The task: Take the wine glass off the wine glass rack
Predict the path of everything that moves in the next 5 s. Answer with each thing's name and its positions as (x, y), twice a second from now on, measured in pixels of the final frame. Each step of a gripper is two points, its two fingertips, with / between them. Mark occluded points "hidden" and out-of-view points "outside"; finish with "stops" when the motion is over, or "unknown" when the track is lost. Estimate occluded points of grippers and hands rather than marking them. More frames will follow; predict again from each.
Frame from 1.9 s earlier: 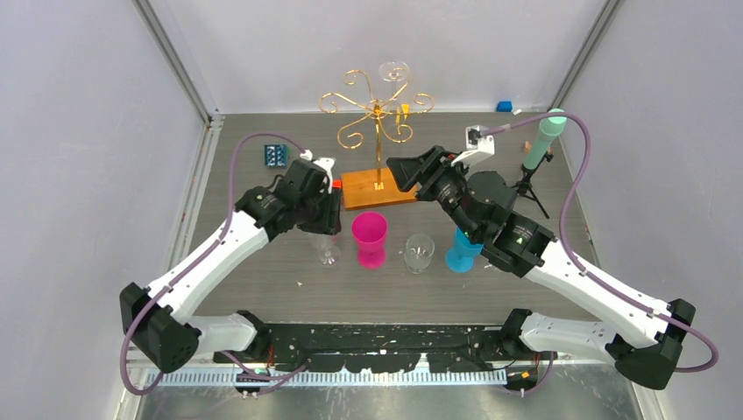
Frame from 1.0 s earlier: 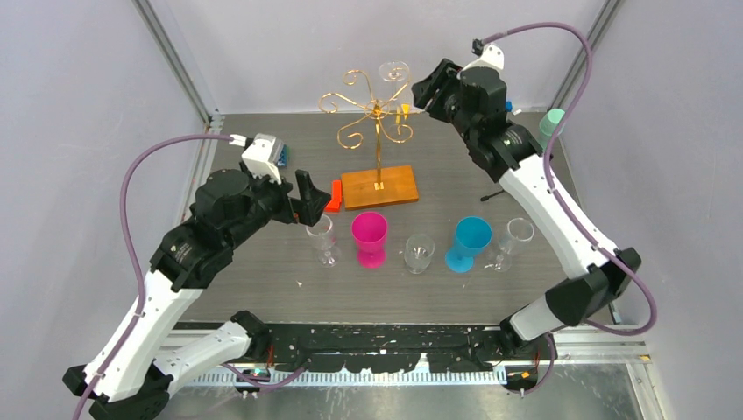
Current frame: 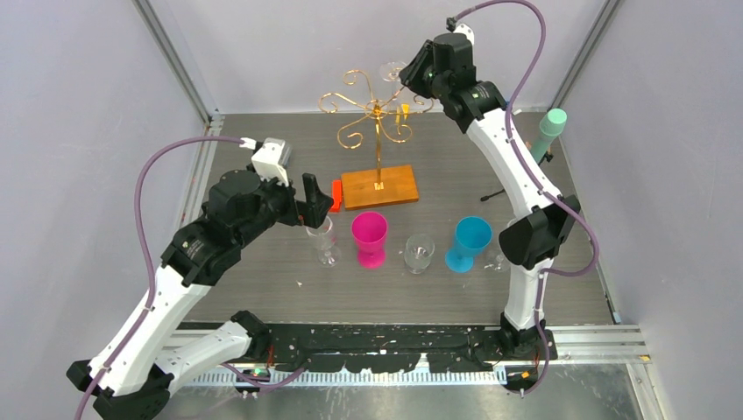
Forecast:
clear wine glass: (392, 101) (392, 101) (397, 99) (398, 99) (401, 99) (408, 97) (413, 94) (410, 96) (394, 93) (385, 78) (411, 66)
robot's right gripper: (401, 74)/(408, 78) (399, 68)/(405, 73) (399, 59)/(404, 67) (396, 64)/(397, 67) (398, 65)/(399, 65) (402, 62)/(403, 63) (410, 55)/(410, 56) (409, 61)/(410, 62) (397, 65)/(397, 65) (387, 48)/(387, 49) (403, 23)/(403, 23)

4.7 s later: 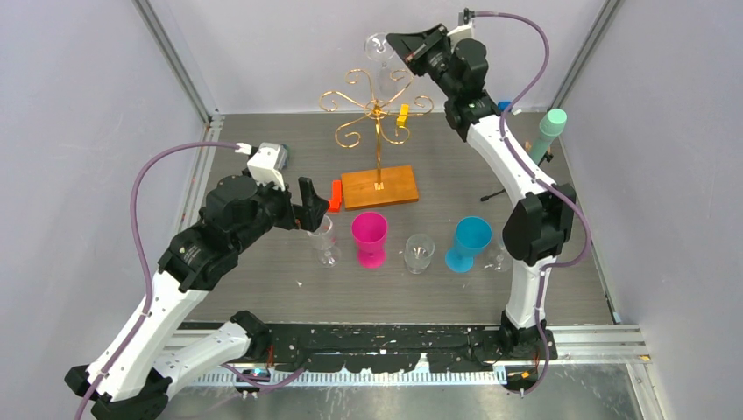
clear wine glass: (384, 71) (432, 63) (476, 60) (449, 141) (412, 170) (375, 198) (361, 193) (319, 172) (274, 163) (265, 167) (260, 166)
robot's left gripper: (291, 194)/(328, 202) (291, 194)/(328, 202) (304, 186)/(339, 196) (353, 155)/(377, 182) (392, 156)/(403, 187) (395, 164)/(401, 192) (391, 182)/(392, 185) (331, 140)/(334, 142) (264, 126)/(266, 125) (244, 129)/(245, 128) (243, 131)/(243, 130)
robot's right gripper: (388, 39)/(388, 39) (431, 20)/(431, 20) (485, 29)/(485, 29) (469, 109)/(469, 110) (449, 135)/(449, 136) (395, 154)/(395, 155) (390, 143)/(387, 158) (385, 149)/(385, 160) (327, 191)/(335, 196) (315, 177)/(316, 179) (305, 174)/(303, 176)

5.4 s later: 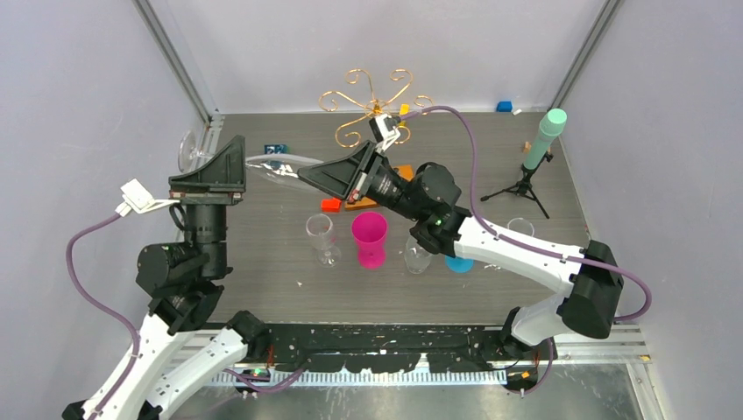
clear wine glass: (258, 165) (255, 151) (258, 200) (279, 235) stops
robot's left gripper: (237, 141)/(242, 134) (217, 184)/(238, 178) (185, 205)/(218, 207) (149, 219)/(183, 209) (143, 223)/(176, 213) (142, 225)/(176, 214) (136, 230)/(168, 218) (139, 233)/(173, 221) (152, 232)/(191, 224) (173, 227)/(213, 221) (188, 219)/(230, 214)
robot's right gripper: (300, 172)/(300, 172) (289, 159)/(289, 159) (272, 203)/(274, 202) (288, 246)/(290, 245) (291, 248)/(292, 246) (282, 248)/(293, 236) (267, 236)/(282, 221) (256, 233)/(275, 213) (316, 201)/(343, 179) (485, 183)/(523, 177) (587, 192)/(623, 206)

